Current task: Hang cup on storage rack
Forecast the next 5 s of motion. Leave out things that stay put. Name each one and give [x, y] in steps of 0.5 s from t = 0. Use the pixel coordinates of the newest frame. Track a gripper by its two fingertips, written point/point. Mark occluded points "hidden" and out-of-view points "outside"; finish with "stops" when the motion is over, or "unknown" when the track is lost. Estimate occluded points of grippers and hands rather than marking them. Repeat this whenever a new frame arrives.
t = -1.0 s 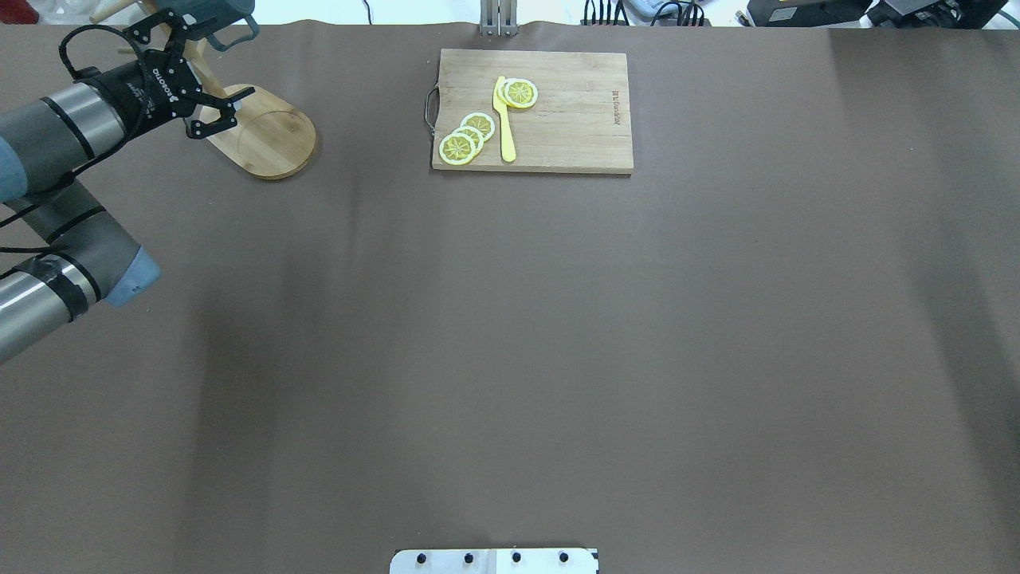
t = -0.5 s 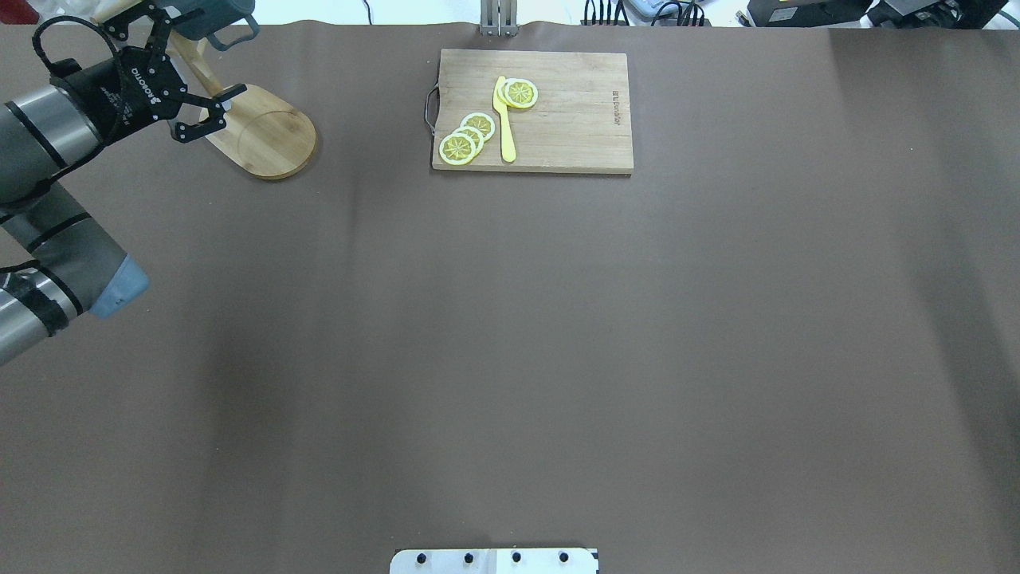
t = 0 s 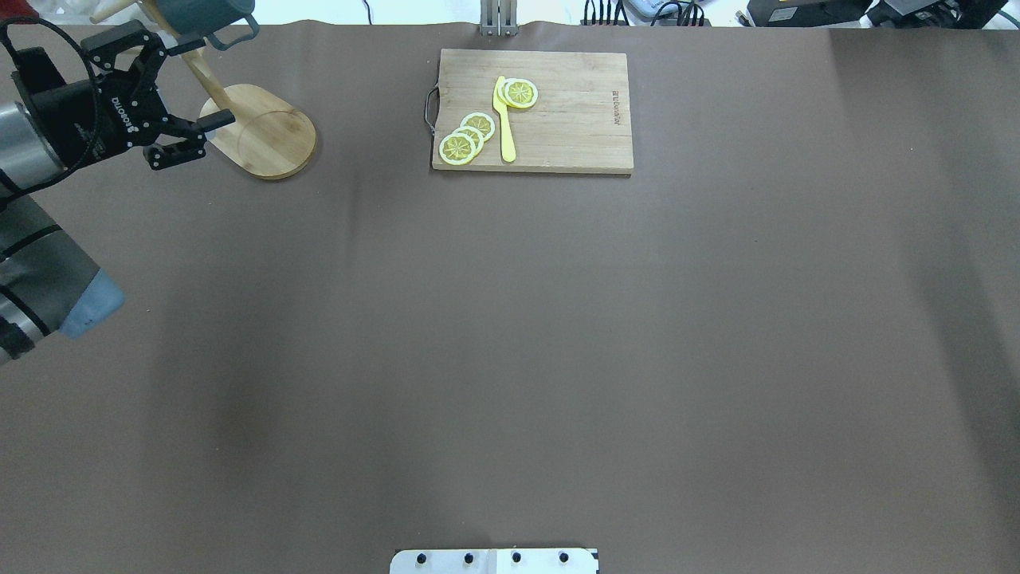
robot's left gripper: [229, 126]/[206, 62] [162, 152]/[168, 126] [59, 128]/[88, 152] outside/[8, 137] outside outside outside outside outside stops

